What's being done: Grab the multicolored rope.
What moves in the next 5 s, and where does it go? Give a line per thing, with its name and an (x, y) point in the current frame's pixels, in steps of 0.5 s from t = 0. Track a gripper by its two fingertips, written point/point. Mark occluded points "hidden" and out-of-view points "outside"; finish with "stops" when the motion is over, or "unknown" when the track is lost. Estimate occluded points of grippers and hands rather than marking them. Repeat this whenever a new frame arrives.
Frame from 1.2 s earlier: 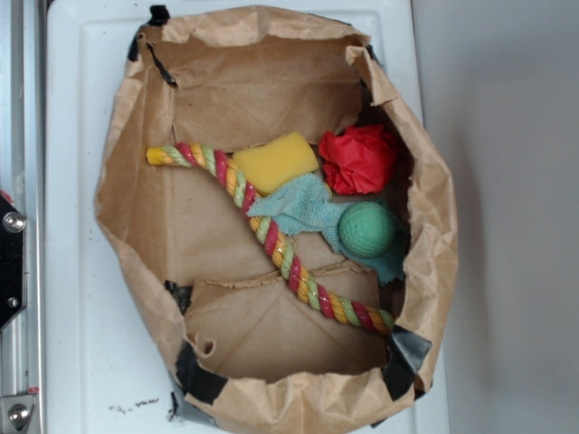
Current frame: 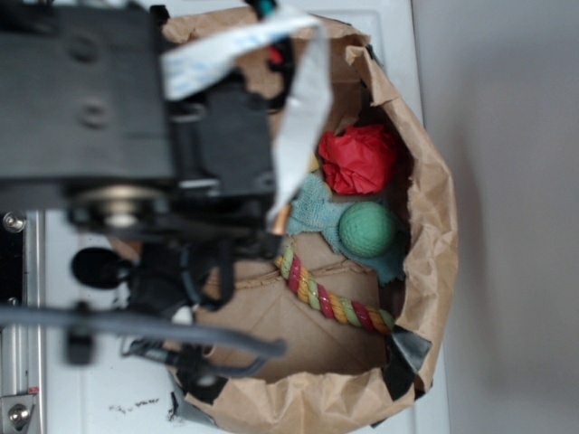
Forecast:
robot's right gripper: (259, 152)/(238, 264) (289, 147)/(257, 252) (317, 168)/(266, 257) (321, 163)/(275, 237) (304, 161)/(262, 231) (314, 176)/(266, 246) (333, 167)/(279, 245) (354, 190)/(298, 267) (364, 230)/(306, 300) (351, 245)/(290, 311) (351, 246)/(290, 311)

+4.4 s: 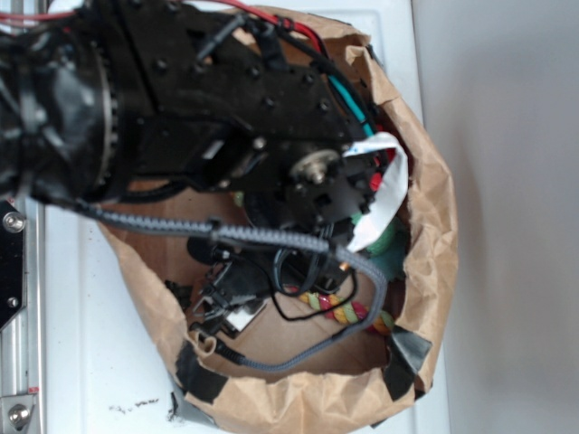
multicolored twisted rope: (274, 242) (274, 242) (274, 242) (274, 242) (274, 242) (274, 242) (274, 242) (272, 243) (269, 244) (254, 250) (250, 200)
robot's right gripper: (351, 246)/(290, 311) (352, 245)/(291, 311) (348, 271)/(288, 332) (352, 280)/(296, 338) (371, 276)/(320, 339) (368, 287)/(318, 348) (369, 296)/(320, 355) (356, 310)/(330, 342) (351, 314)/(331, 339) (320, 287)/(306, 318) (326, 200)/(324, 241)

